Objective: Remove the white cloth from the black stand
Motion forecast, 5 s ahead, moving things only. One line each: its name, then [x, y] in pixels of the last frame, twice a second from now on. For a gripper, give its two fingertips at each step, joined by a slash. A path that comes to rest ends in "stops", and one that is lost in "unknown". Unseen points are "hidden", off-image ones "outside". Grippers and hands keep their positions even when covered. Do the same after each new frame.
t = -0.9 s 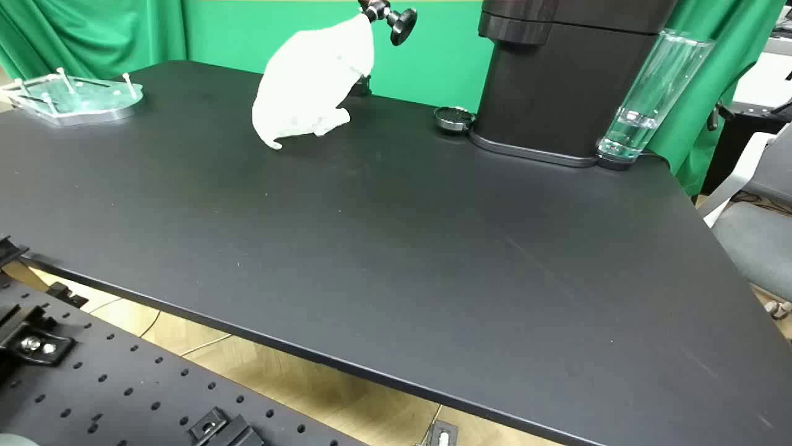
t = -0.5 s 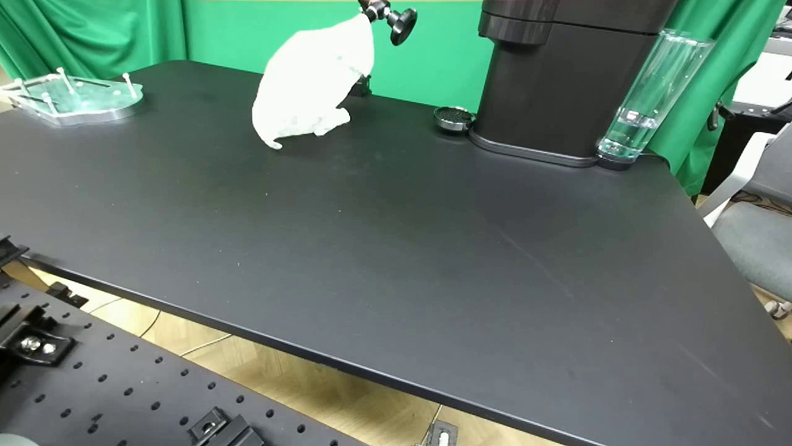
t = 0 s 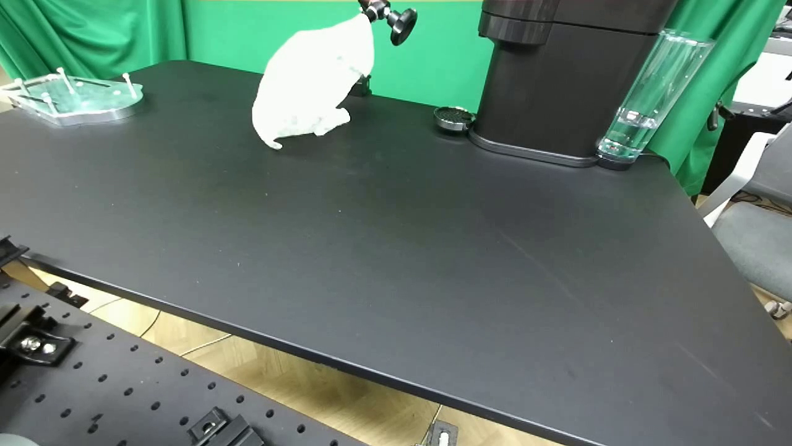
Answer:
white cloth: [308, 81] [308, 81] [308, 81] [308, 81] [308, 81] [308, 81] [299, 79] [281, 77] [256, 91] [231, 112] [226, 119]
gripper: outside outside outside [300, 27]/[243, 21] [296, 46]/[245, 35] [295, 58]/[263, 49] [285, 58]/[277, 55] [257, 39]/[257, 38] [216, 40]/[216, 40] [181, 73]/[181, 73] [175, 83]/[175, 83]

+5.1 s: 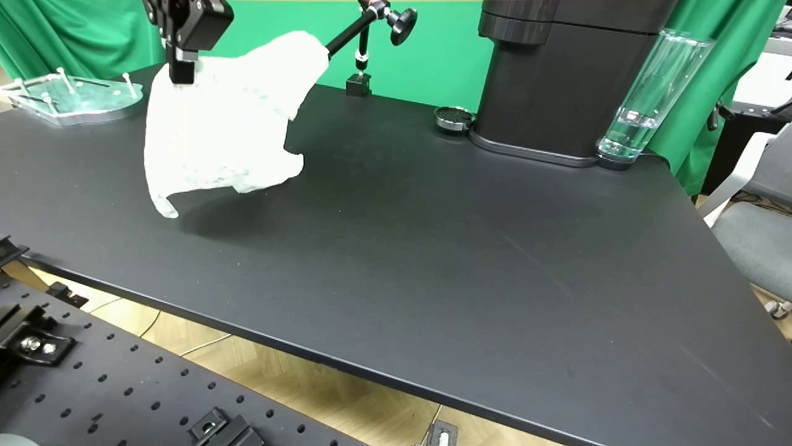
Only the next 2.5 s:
white cloth: [226, 119] [237, 130] [281, 148] [364, 169] [411, 118] [390, 125]
gripper: [184, 82]/[183, 81] [191, 109]/[191, 108] [272, 136]/[272, 135] [378, 101]/[378, 101] [443, 18]/[442, 18] [402, 24]/[402, 24]

